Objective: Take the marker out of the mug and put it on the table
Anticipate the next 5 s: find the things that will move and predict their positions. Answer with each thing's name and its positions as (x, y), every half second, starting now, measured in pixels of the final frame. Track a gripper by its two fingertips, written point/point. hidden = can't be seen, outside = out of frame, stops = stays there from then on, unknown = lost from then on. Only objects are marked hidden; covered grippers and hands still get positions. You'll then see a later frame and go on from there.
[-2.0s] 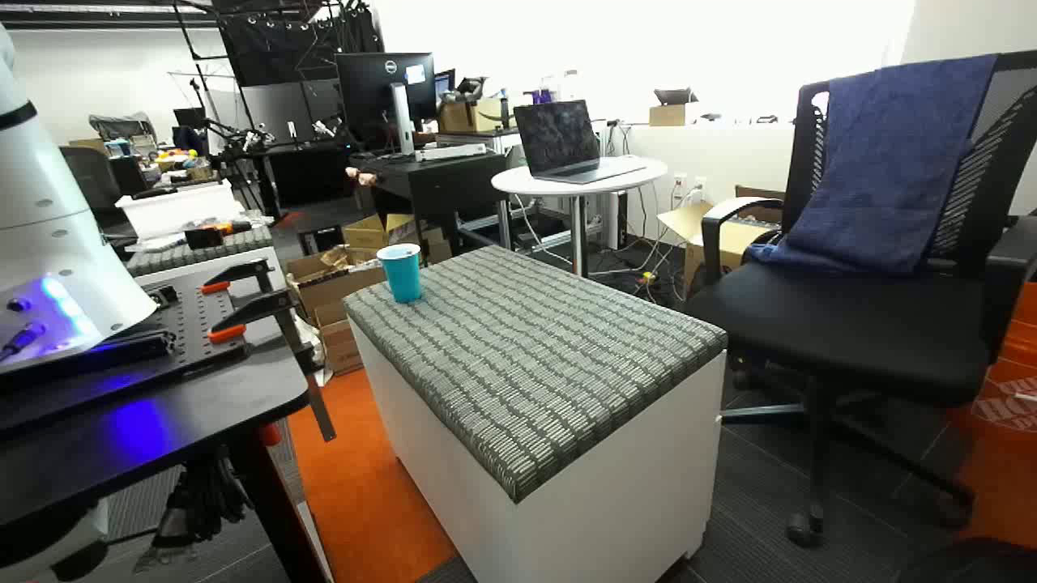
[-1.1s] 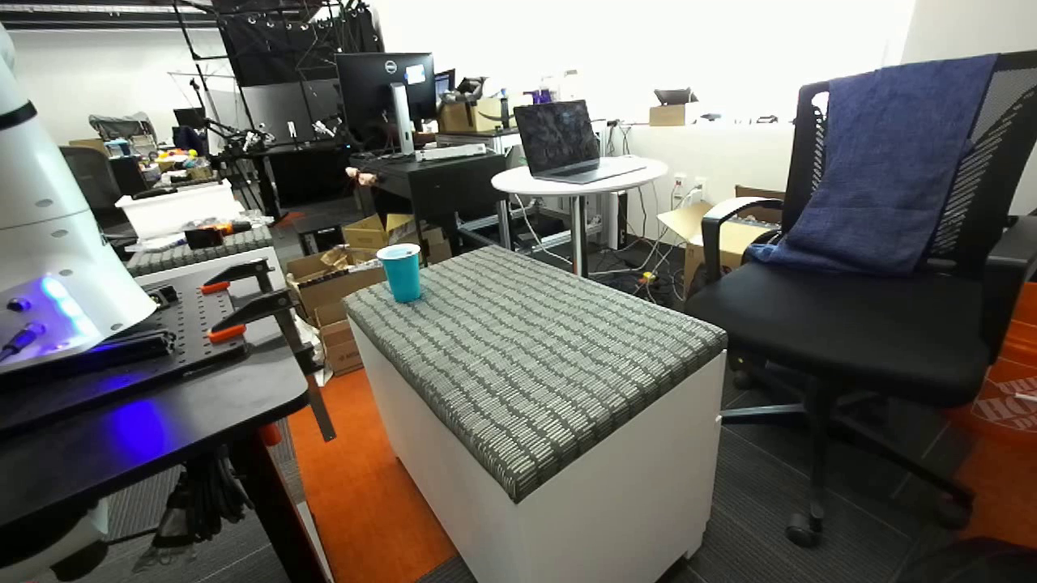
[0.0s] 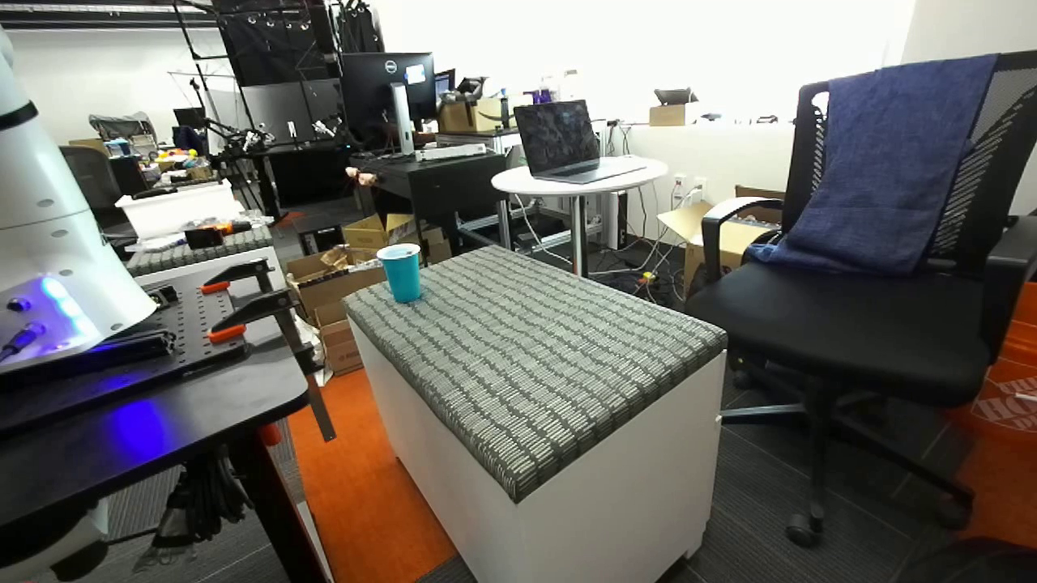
gripper: (339, 76)/(339, 66) (339, 80)/(340, 70) (342, 78)/(351, 65) (321, 111)/(337, 96) (320, 138)/(338, 121) (328, 165)/(347, 145) (343, 186)/(361, 166) (359, 205)/(377, 184) (364, 218)/(382, 196) (370, 233)/(389, 212) (376, 241)/(394, 220)

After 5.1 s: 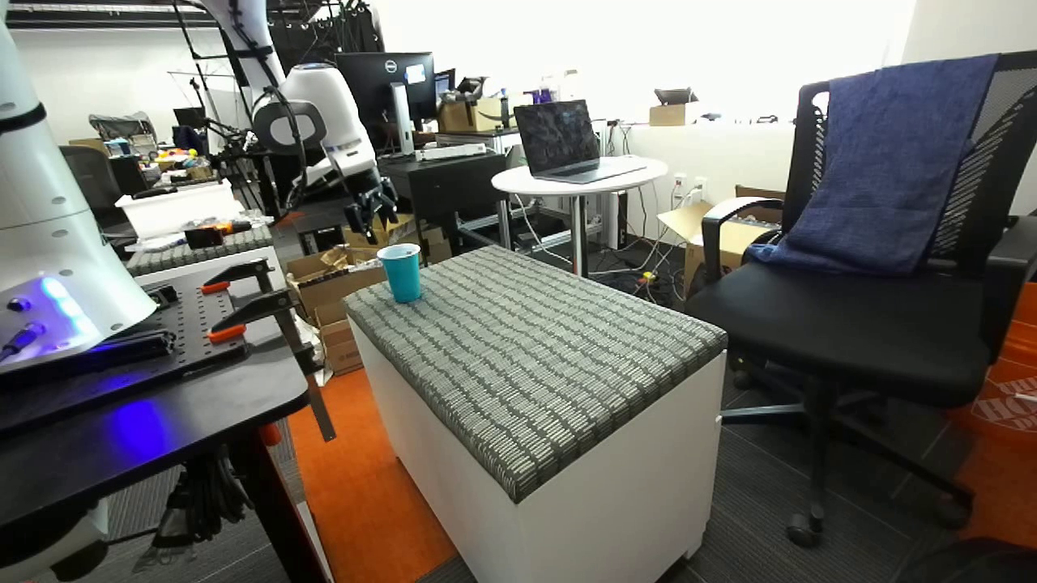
gripper: (376, 242)/(395, 222) (378, 247)/(393, 230) (385, 249)/(398, 235) (394, 249)/(404, 237) (397, 253)/(407, 240) (397, 253)/(406, 242) (396, 254)/(406, 243) (397, 256)/(407, 245) (399, 258)/(409, 248) (401, 262)/(412, 251) (404, 263)/(412, 255)

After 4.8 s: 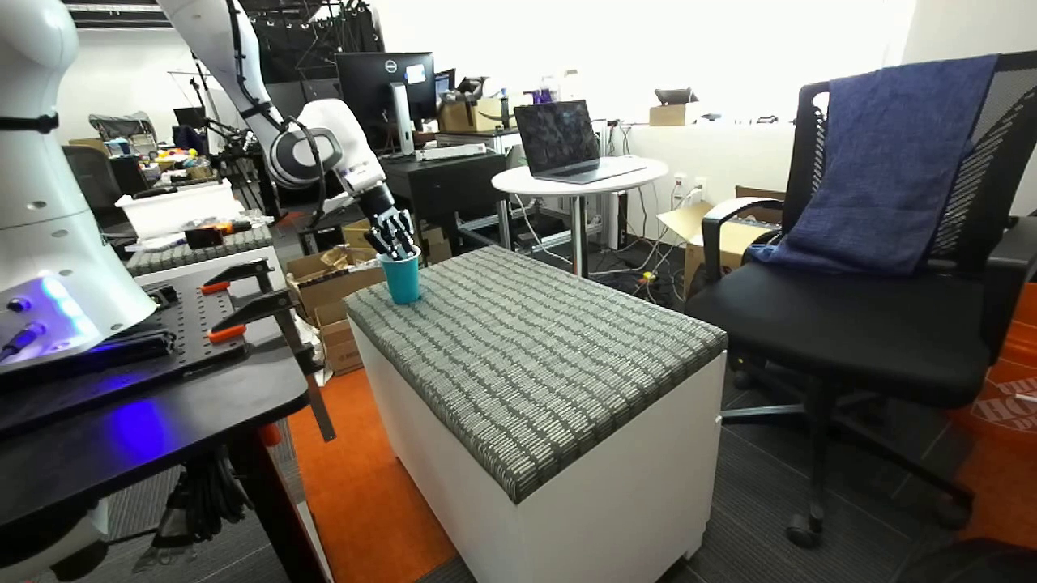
white marker with blue cap: hidden hidden (405, 267) (402, 256) (407, 235) (421, 213) (441, 199) (460, 187) (456, 198) (464, 211) (488, 239)
gripper: (403, 263)/(413, 254) (406, 261)/(411, 257) (408, 257)/(413, 253) (403, 244)/(408, 240) (403, 221)/(408, 217) (416, 202)/(423, 197) (439, 190)/(446, 183) (455, 183)/(462, 176) (454, 178)/(461, 170) (459, 214)/(467, 207) (483, 232)/(491, 225)

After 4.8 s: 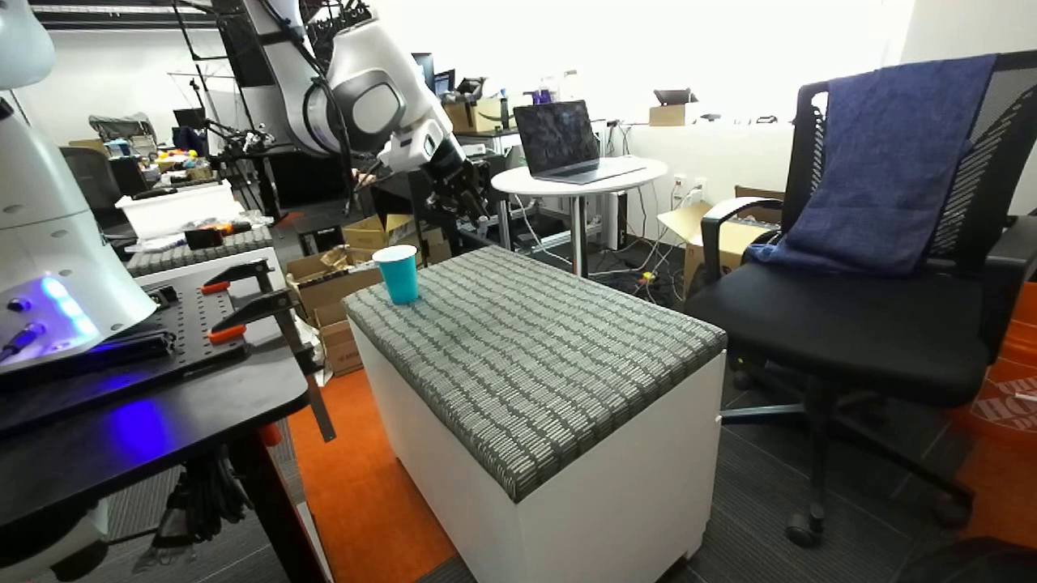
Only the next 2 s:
white marker with blue cap: (483, 223) (495, 263) (499, 283) (502, 301) (506, 319)
gripper: (477, 224)/(485, 217) (485, 240)/(496, 231) (476, 240)/(506, 216) (455, 220)/(484, 191) (446, 210)/(474, 181)

